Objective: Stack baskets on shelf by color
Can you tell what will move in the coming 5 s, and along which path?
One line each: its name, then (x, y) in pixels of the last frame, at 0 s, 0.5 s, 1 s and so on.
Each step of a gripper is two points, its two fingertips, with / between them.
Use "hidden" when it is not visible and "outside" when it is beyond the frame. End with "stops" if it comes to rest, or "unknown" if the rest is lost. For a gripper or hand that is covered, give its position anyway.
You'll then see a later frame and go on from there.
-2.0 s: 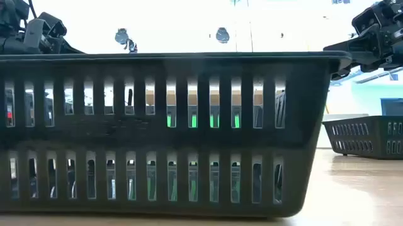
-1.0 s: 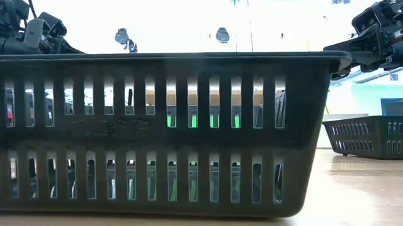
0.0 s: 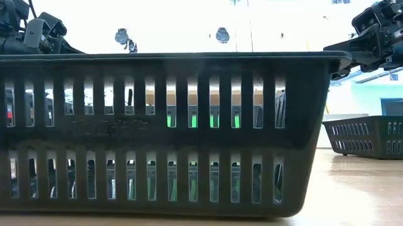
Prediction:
white basket: (334, 131) (334, 131) (334, 131) (334, 131) (334, 131) (334, 131) (334, 131) (334, 131) (321, 104) (275, 62) (242, 61)
robot's left gripper: (104, 66)/(101, 62) (104, 66)/(101, 62) (104, 66)/(101, 62) (106, 57)/(106, 54) (104, 39)/(104, 36) (106, 50)/(105, 45) (106, 54)/(106, 50) (106, 53)/(106, 49) (106, 56)/(106, 52) (106, 57)/(106, 53) (105, 61)/(106, 57)
robot's right gripper: (325, 63)/(317, 68) (323, 48)/(315, 52) (317, 25)/(310, 35) (295, 44)/(296, 48) (331, 82)/(331, 80) (333, 113)/(331, 109) (332, 116)/(332, 115) (334, 121)/(334, 121) (326, 87)/(326, 87) (277, 51)/(277, 51) (251, 50)/(251, 50)

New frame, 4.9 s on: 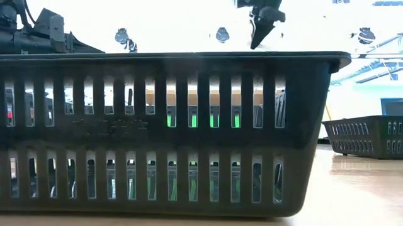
white basket: (242, 60) (239, 68) hidden hidden hidden hidden hidden hidden hidden hidden hidden
robot's right gripper: (252, 50)/(252, 50) (250, 61)/(250, 61) (248, 61)/(247, 60) (253, 56)/(251, 55) (253, 63)/(251, 62) (254, 72)/(254, 72) (254, 65)/(254, 65) (253, 64)/(252, 64) (252, 38)/(250, 39) (258, 92)/(250, 86) (246, 113)/(235, 106)

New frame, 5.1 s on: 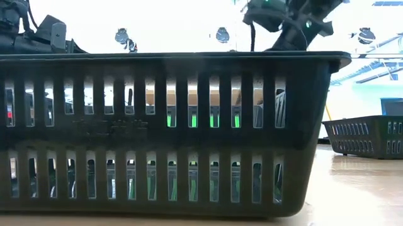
robot's right gripper: (249, 119)/(238, 112) (247, 126)/(241, 121) (242, 92)/(241, 92) outside (231, 16)/(231, 16) (239, 36)/(239, 36) (247, 44)/(247, 44) (245, 42)/(245, 42) (242, 41)/(241, 42) outside (255, 24)/(254, 26)

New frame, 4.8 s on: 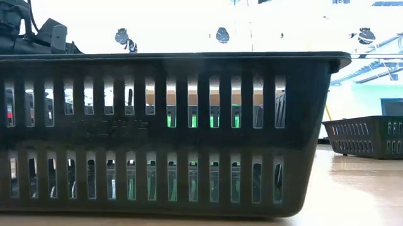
robot's left gripper: (105, 70)/(106, 66) (104, 71)/(105, 68) (104, 73)/(105, 70) (104, 74)/(105, 70) (105, 77)/(106, 73) (105, 81)/(107, 77) stops
robot's right gripper: (259, 6)/(258, 9) (257, 37)/(256, 40) (254, 27)/(254, 29) (259, 42)/(257, 45) (259, 53)/(257, 56) (252, 48)/(252, 48) (251, 40)/(251, 40) (255, 46)/(255, 46) (255, 45)/(254, 46) (254, 35)/(252, 38) (269, 61)/(267, 62)

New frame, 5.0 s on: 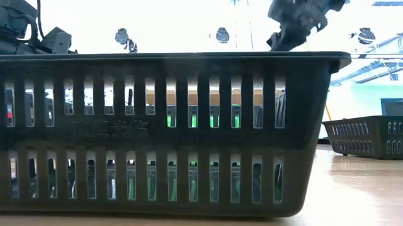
green basket: (203, 133) (203, 133) (203, 133) (203, 133) (203, 133) (202, 131) (200, 125) (199, 123) (201, 130) (203, 135) (203, 135)
robot's left gripper: (106, 81)/(107, 77) (105, 81)/(107, 78) (106, 80)/(107, 76) (106, 80)/(107, 77) (106, 74)/(108, 71) (106, 73)/(108, 70) (107, 73)/(108, 69) (106, 73)/(108, 70) (91, 90)/(94, 89) (89, 105)/(95, 107) (85, 117)/(91, 120)
robot's right gripper: (269, 61)/(267, 62) (263, 56)/(262, 56) (259, 55)/(258, 55) (257, 47)/(256, 48) (270, 19)/(260, 25) (263, 108)/(240, 105) (249, 117)/(248, 117) (221, 106)/(219, 105) (214, 70)/(209, 72) (234, 67)/(229, 70) (239, 53)/(235, 56)

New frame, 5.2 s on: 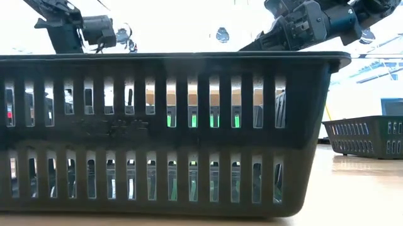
white basket: hidden hidden hidden hidden (104, 72) (123, 52) (157, 38) (191, 26) (211, 25) (226, 30) (241, 35)
robot's left gripper: (92, 110)/(95, 111) (84, 106)/(88, 110) (80, 117)/(79, 121) (77, 120)/(77, 121) (88, 71)/(88, 71) (117, 30)/(117, 30) (150, 17)/(150, 17) outside outside (245, 13)/(246, 13) (240, 19)/(242, 17)
robot's right gripper: (239, 52)/(235, 55) (241, 54)/(236, 57) (243, 60)/(238, 62) (243, 60)/(238, 62) (243, 59)/(238, 62) (236, 47)/(231, 49) (238, 26)/(235, 28) (253, 11)/(255, 12) (269, 29)/(272, 29) (279, 41)/(283, 39) (280, 36)/(284, 35)

